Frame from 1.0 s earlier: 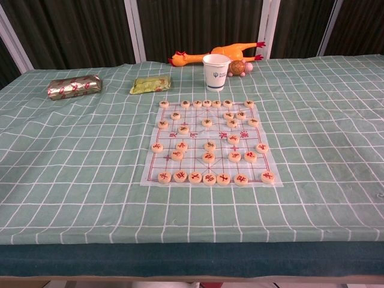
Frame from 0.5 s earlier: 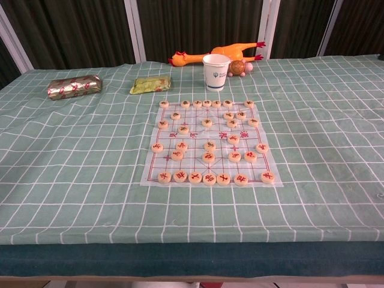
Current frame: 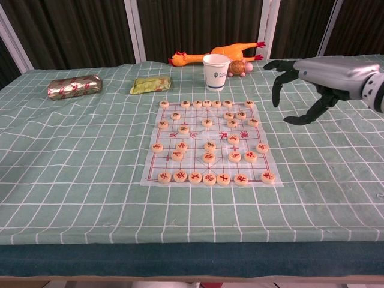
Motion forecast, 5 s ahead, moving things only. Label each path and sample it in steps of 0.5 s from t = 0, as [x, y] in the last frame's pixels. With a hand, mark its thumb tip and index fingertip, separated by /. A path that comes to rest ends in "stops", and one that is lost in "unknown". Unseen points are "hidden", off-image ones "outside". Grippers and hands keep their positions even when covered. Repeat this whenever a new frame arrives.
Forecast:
round wooden xiangqi piece with red character: [235, 157] [235, 157] [235, 157] [234, 156] [231, 147] [213, 135] [209, 138] [209, 143] stops
five-fingered robot hand: [284, 119]/[276, 106] [249, 144]/[242, 131] [238, 157]/[231, 144] [235, 161]/[229, 150] [231, 154]/[226, 143] [212, 140]/[209, 130] [208, 143]/[205, 132] [209, 148]/[205, 138] [223, 142]/[211, 118] [273, 115]/[251, 64] outside

